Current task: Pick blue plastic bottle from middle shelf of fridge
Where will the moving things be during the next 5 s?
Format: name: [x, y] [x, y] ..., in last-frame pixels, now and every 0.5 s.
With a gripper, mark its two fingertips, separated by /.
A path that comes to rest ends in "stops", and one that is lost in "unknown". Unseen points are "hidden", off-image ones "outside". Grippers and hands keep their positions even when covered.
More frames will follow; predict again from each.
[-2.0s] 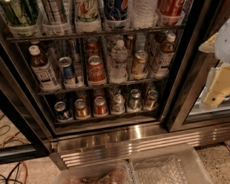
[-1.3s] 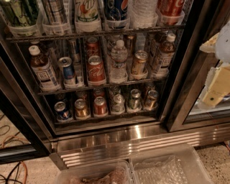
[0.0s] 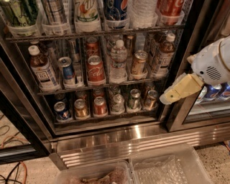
robot gripper: [162, 100]/[188, 59] [161, 99]/[189, 59] [151, 96]/[183, 65] [140, 94]/[174, 72] [132, 92]/[165, 75] [132, 90]/[165, 74] [129, 88]/[161, 74] [129, 85]/[162, 74] [129, 83]/[162, 73] [130, 80]/[162, 73] [131, 78]/[162, 72]

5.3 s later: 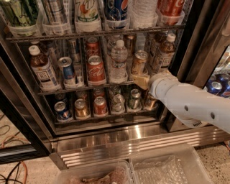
robot gripper: [132, 77]/[162, 72] [132, 74]/[163, 70] [133, 72]/[164, 68] [136, 71]/[165, 67] [142, 70]/[167, 67] [147, 68]/[169, 67] [148, 65]/[170, 64] [150, 62]/[172, 61] [152, 60]/[173, 61] [152, 59]/[173, 59] [152, 58]/[172, 58]

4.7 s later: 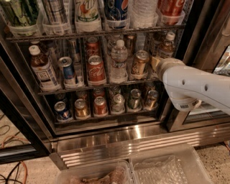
robot gripper: [152, 58]/[172, 59] [152, 57]/[172, 58] [152, 57]/[172, 57] [152, 56]/[171, 57] [152, 56]/[170, 57] [151, 55]/[170, 55] [152, 56]/[171, 56] [152, 56]/[173, 56] [152, 56]/[174, 56] stops

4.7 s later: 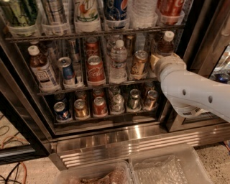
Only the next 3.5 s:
tea bottle with blue label: [164, 54] [164, 54] [163, 55] [162, 56] [175, 61] [186, 70] [178, 83] [167, 74]
tea bottle with white cap: [156, 46] [156, 47] [156, 47] [156, 48] [160, 52] [163, 56] stops
robot gripper: [152, 56]/[175, 55] [152, 56]/[175, 55] [151, 56]/[175, 55] [151, 58]/[174, 56] [163, 64]/[187, 62] [173, 74]/[198, 72] [166, 87]/[190, 84] [156, 81]/[180, 75]

